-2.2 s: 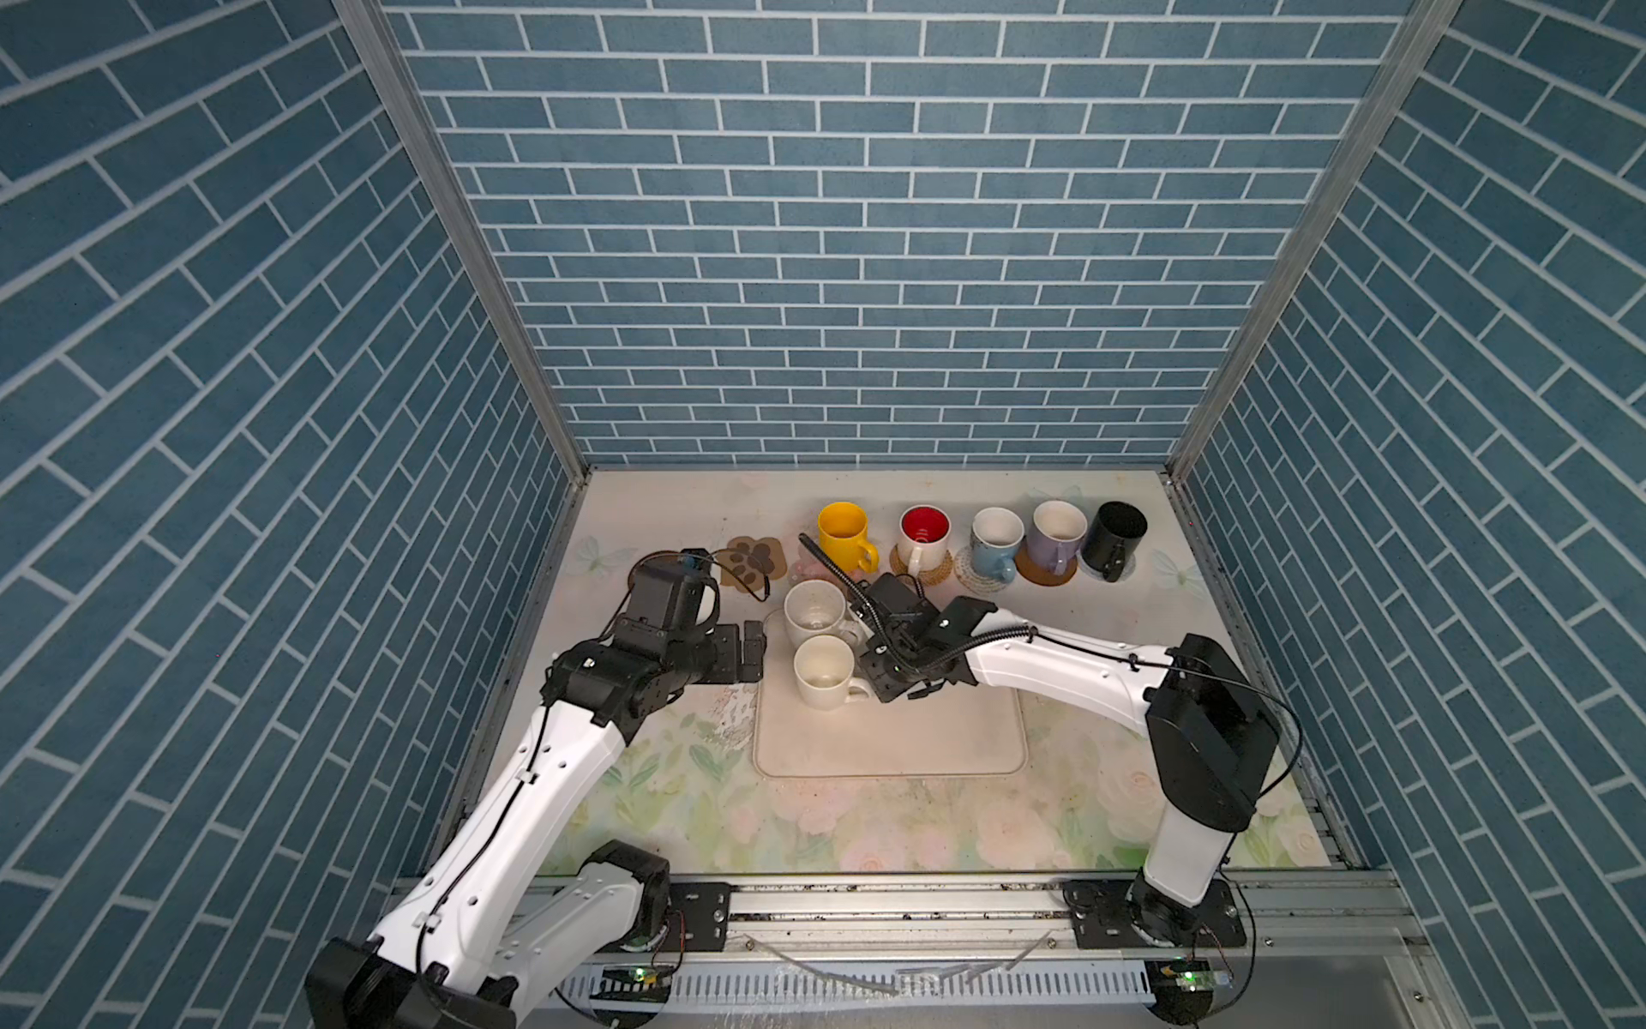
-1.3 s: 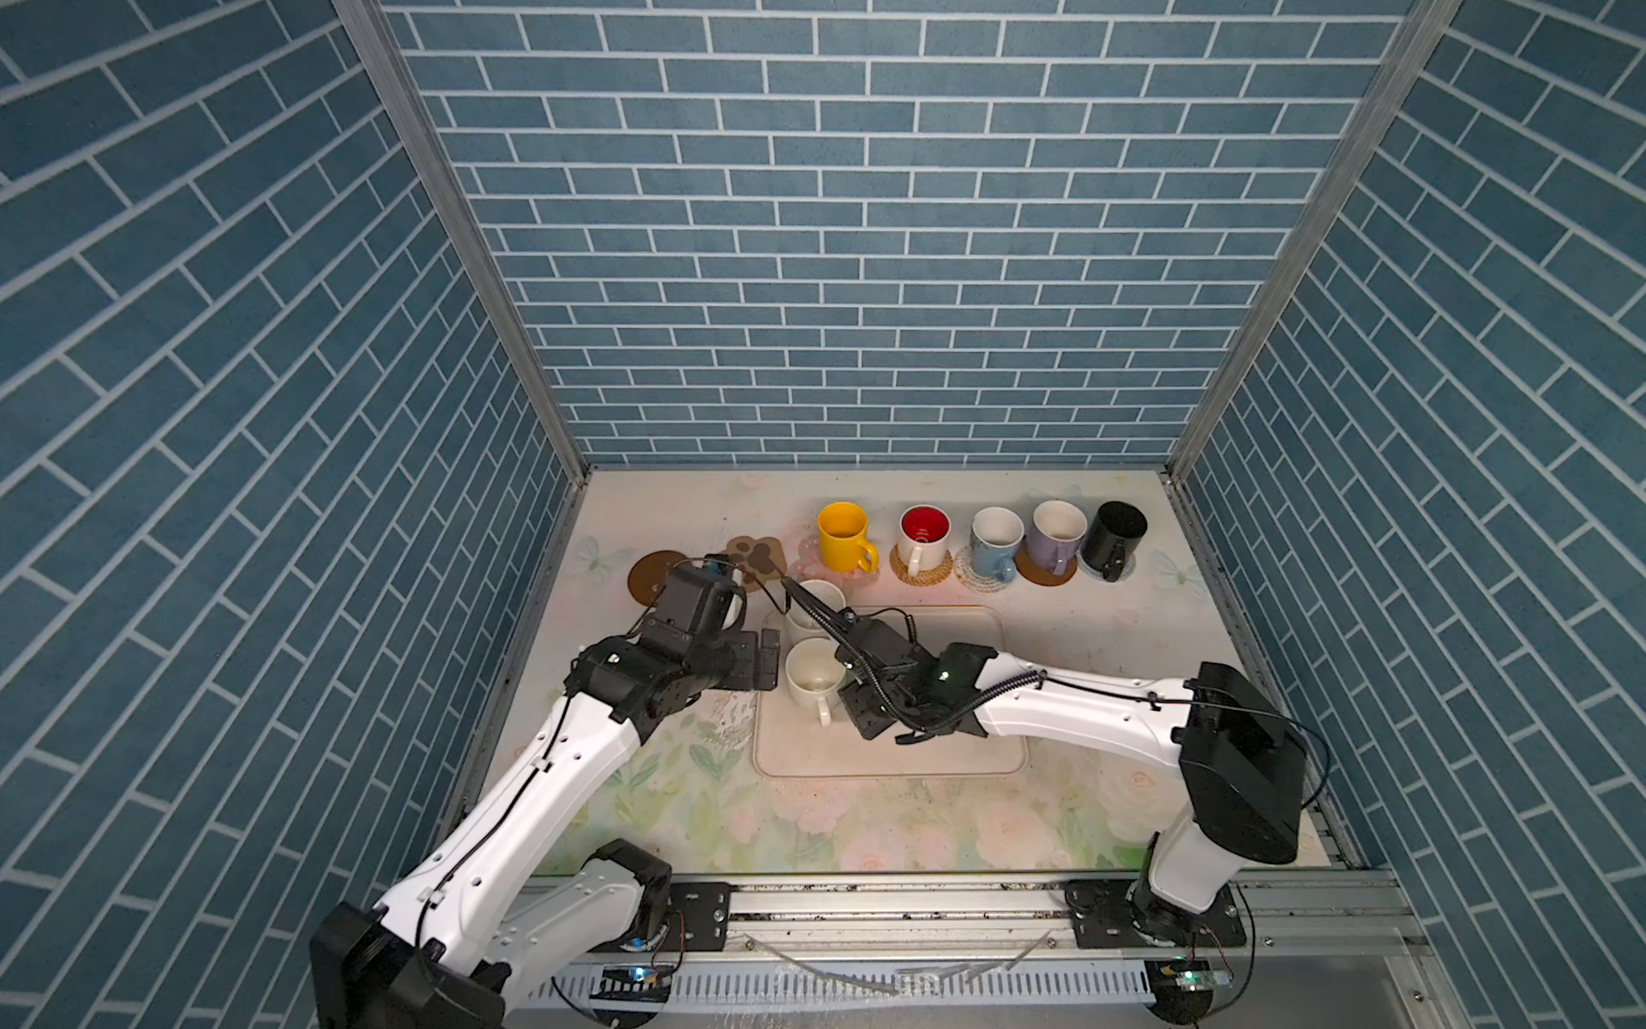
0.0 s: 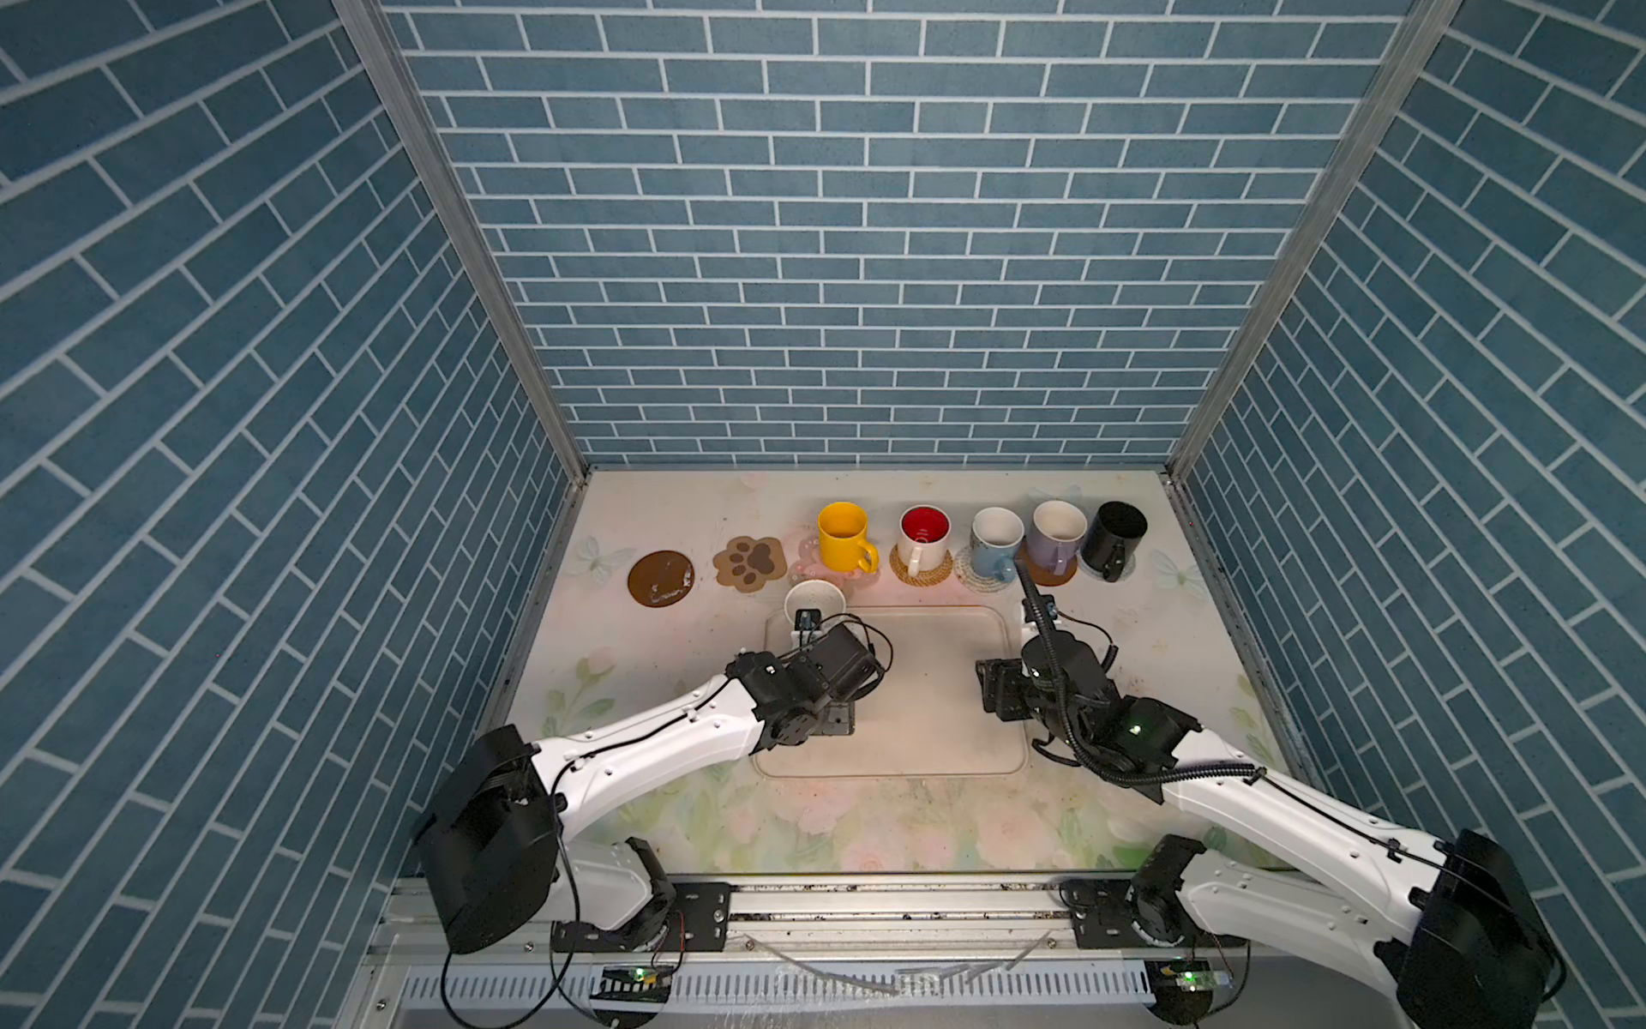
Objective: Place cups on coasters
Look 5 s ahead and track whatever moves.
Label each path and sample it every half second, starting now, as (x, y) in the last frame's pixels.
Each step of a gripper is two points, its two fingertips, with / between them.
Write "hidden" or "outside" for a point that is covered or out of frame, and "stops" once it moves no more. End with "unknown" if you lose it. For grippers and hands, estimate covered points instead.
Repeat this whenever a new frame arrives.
robot's left gripper: (794, 704)/(841, 704) (805, 710)/(829, 710) (803, 715)/(812, 716) (774, 671)/(784, 671) (709, 603)/(719, 602) (729, 558)/(738, 557) (738, 544)/(747, 544) (738, 546)/(746, 545) (741, 567)/(749, 566) (741, 566)/(749, 565) (729, 567)/(762, 561)
robot's right gripper: (979, 665)/(1025, 662) (976, 665)/(1021, 662) (972, 672)/(1017, 668) (966, 669)/(1012, 663) (941, 618)/(987, 612) (924, 601)/(968, 594) (919, 592)/(961, 584) (917, 595)/(958, 586) stops

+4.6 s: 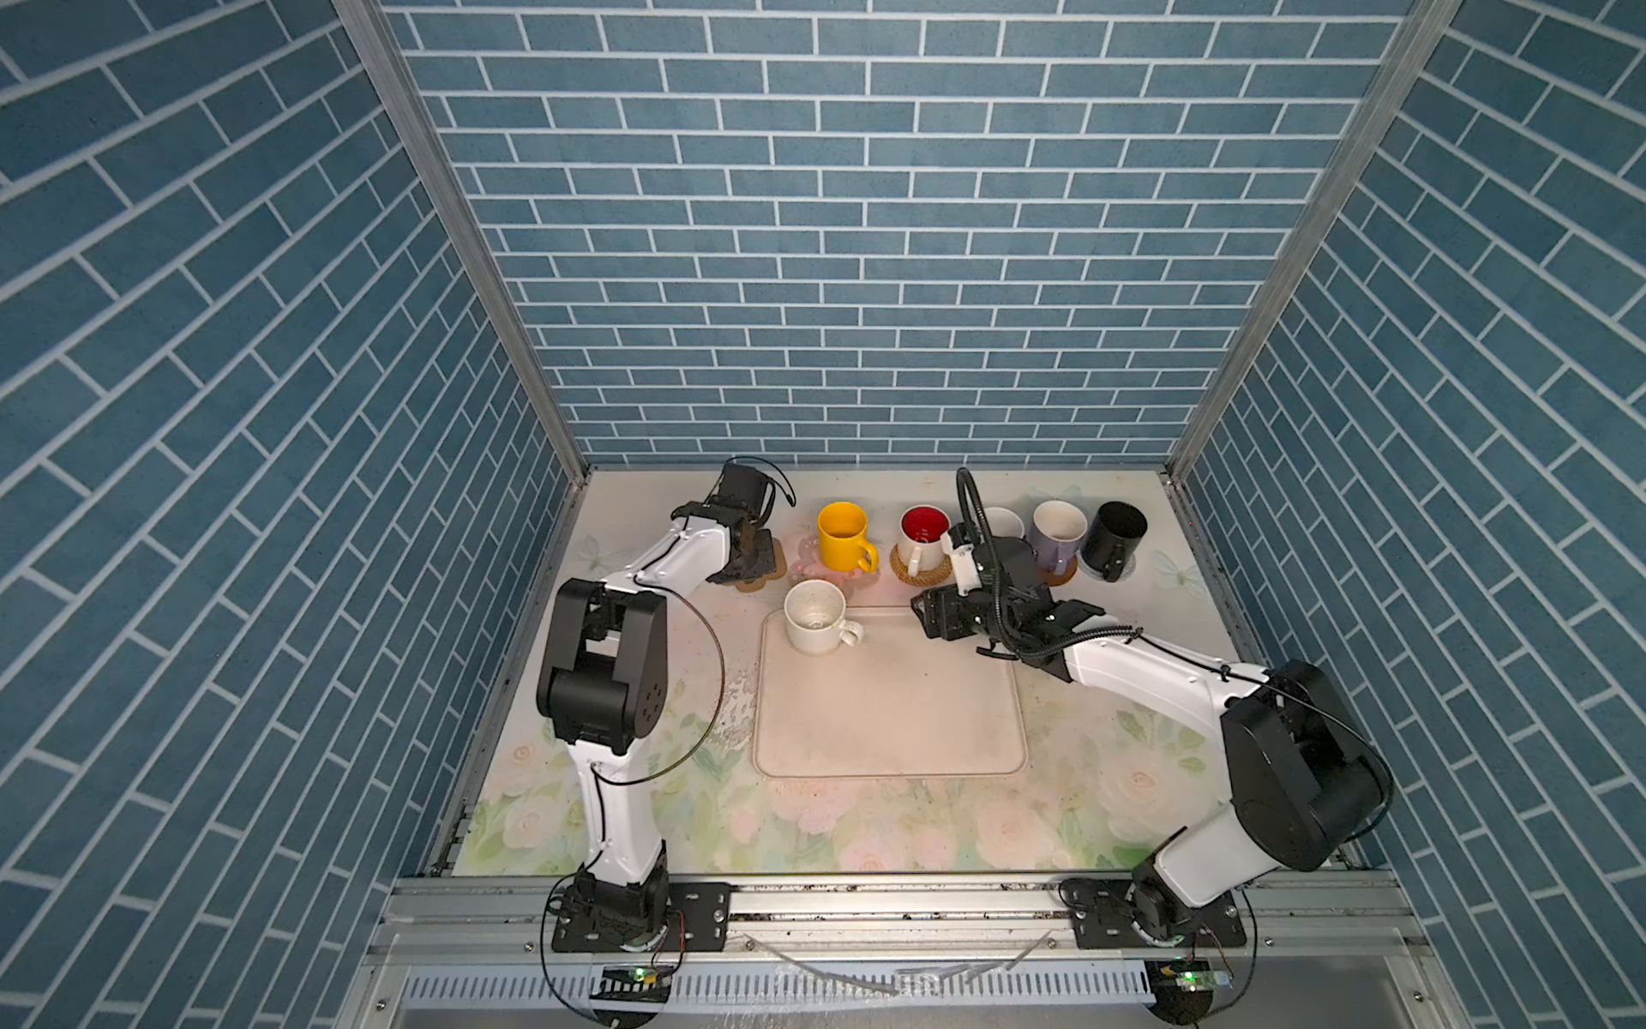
robot's left gripper: (741, 566)/(749, 565) (724, 566)/(764, 559) (699, 532)/(762, 520) (691, 599)/(758, 586) (700, 633)/(766, 630) (690, 632)/(757, 628) (685, 632)/(751, 625) (684, 633)/(750, 625) (694, 636)/(753, 629) (733, 651)/(792, 654) (777, 642)/(833, 650)
robot's right gripper: (914, 602)/(954, 594) (913, 603)/(952, 595) (903, 611)/(935, 601) (893, 606)/(925, 595) (884, 595)/(917, 584) (873, 616)/(907, 602) (851, 648)/(883, 630) (830, 650)/(861, 632) (842, 643)/(875, 626) (905, 635)/(940, 623) (954, 650)/(990, 640)

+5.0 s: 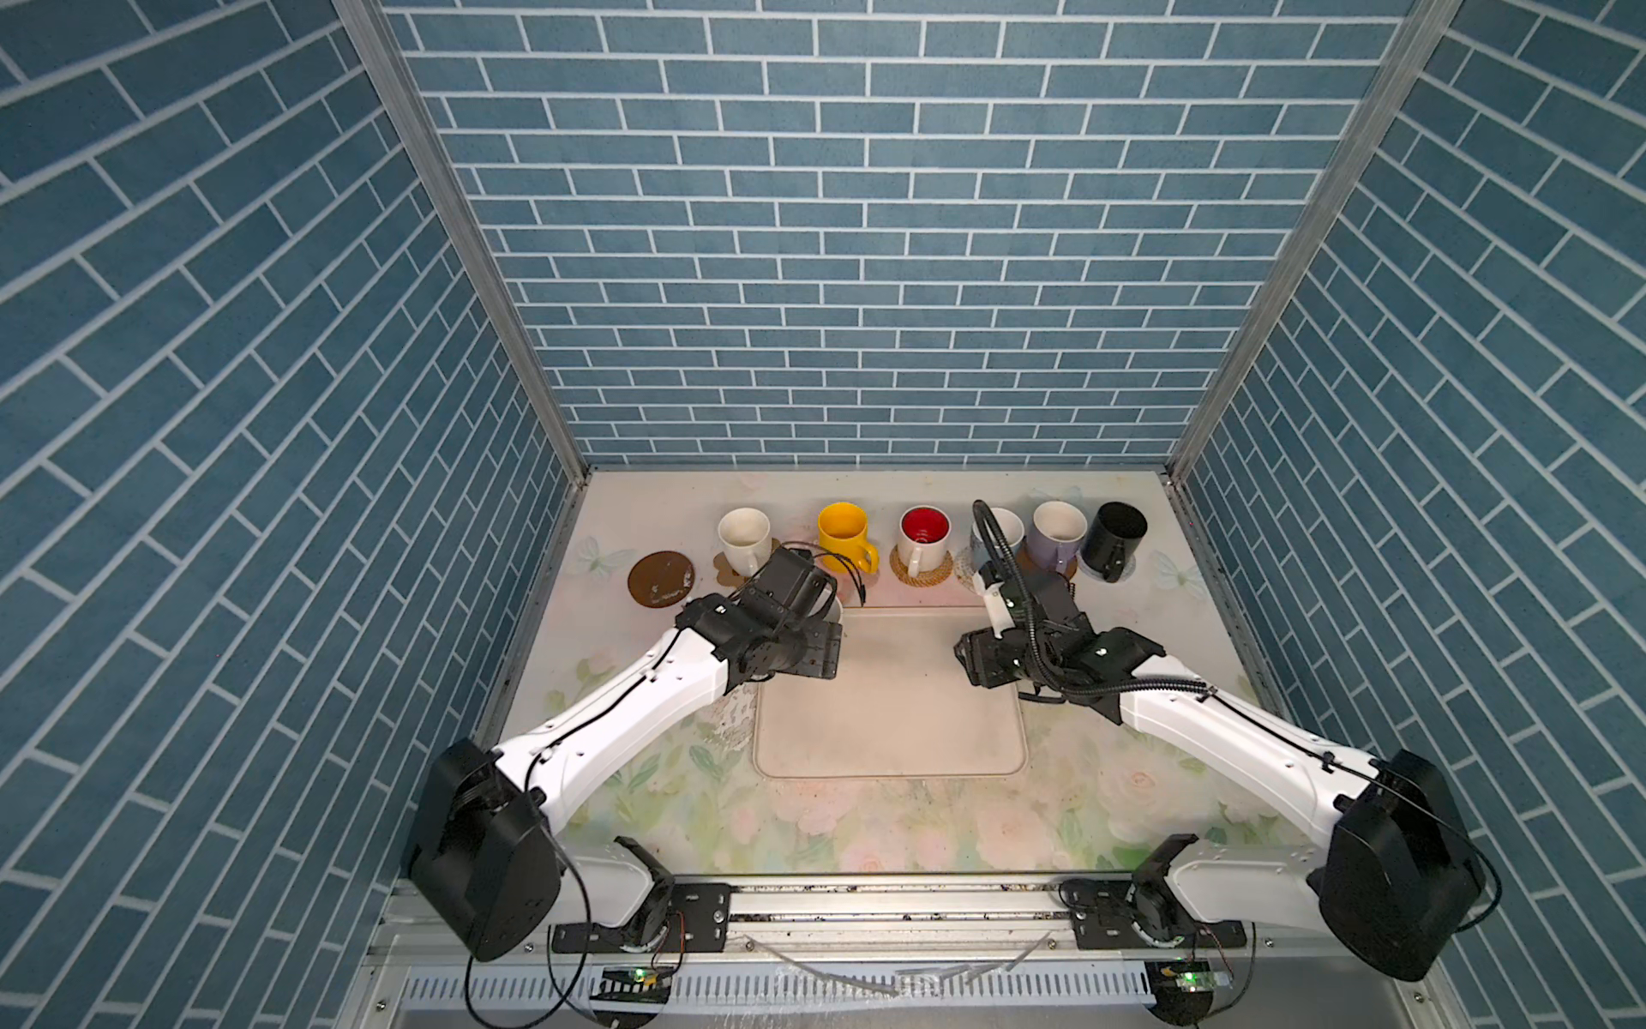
robot's left gripper: (780, 642)/(834, 650) (797, 652)/(844, 656) (808, 654)/(837, 655) (818, 652)/(830, 653) (807, 652)/(819, 652) (749, 623)/(761, 622) (701, 585)/(714, 583) (678, 561)/(690, 559) (658, 555)/(670, 552) (647, 567)/(659, 564) (648, 570)/(660, 567)
robot's right gripper: (956, 650)/(992, 641) (970, 660)/(1007, 652) (973, 663)/(1009, 654) (973, 661)/(1009, 653) (976, 667)/(1013, 659) (978, 660)/(1017, 653) (950, 607)/(989, 602) (938, 591)/(975, 586) (928, 573)/(964, 567) stops

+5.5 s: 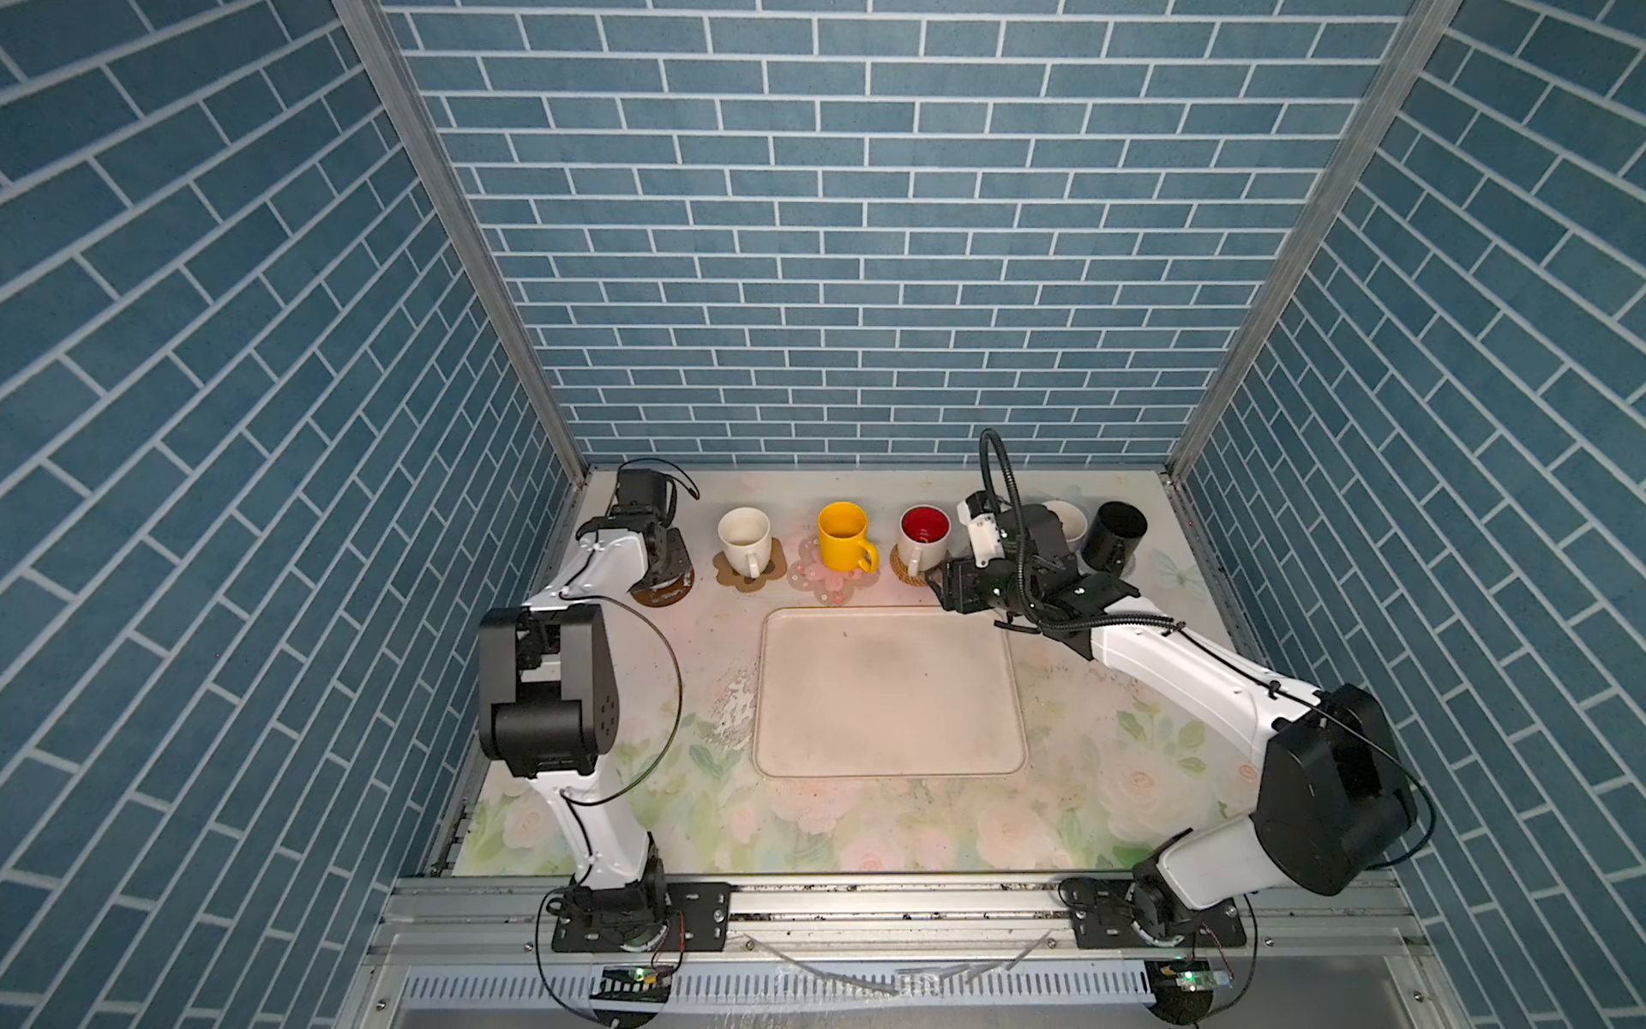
robot's left gripper: (652, 570)/(663, 566) (643, 581)/(672, 570) (614, 561)/(669, 542) (586, 548)/(654, 522) (605, 580)/(672, 556) (644, 572)/(711, 566) (646, 592)/(713, 593) (649, 599)/(713, 603) stops
robot's right gripper: (928, 575)/(963, 569) (926, 573)/(961, 567) (931, 573)/(968, 566) (981, 552)/(1029, 547) (1042, 577)/(1112, 578) (1088, 593)/(1161, 604) (1111, 596)/(1182, 614) (1114, 605)/(1182, 624) (1122, 605)/(1188, 625) stops

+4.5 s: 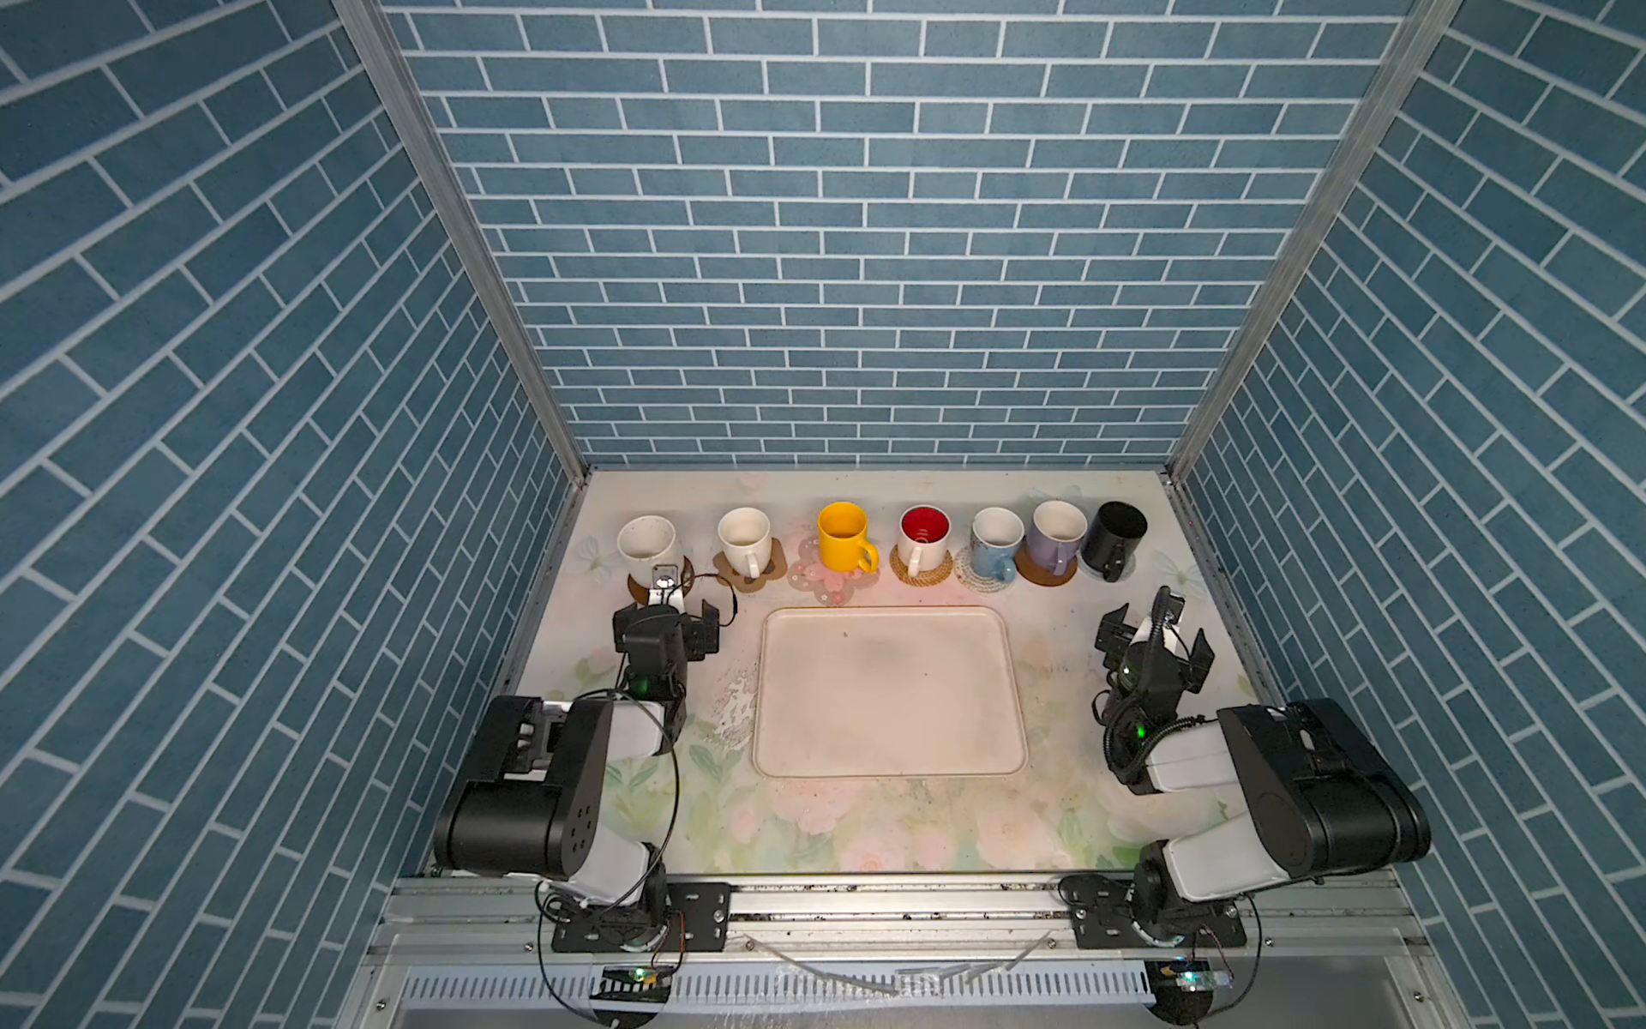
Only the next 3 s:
robot's right gripper: (1131, 609)/(1198, 633) (1130, 608)/(1198, 632) (1104, 609)/(1171, 620) stops

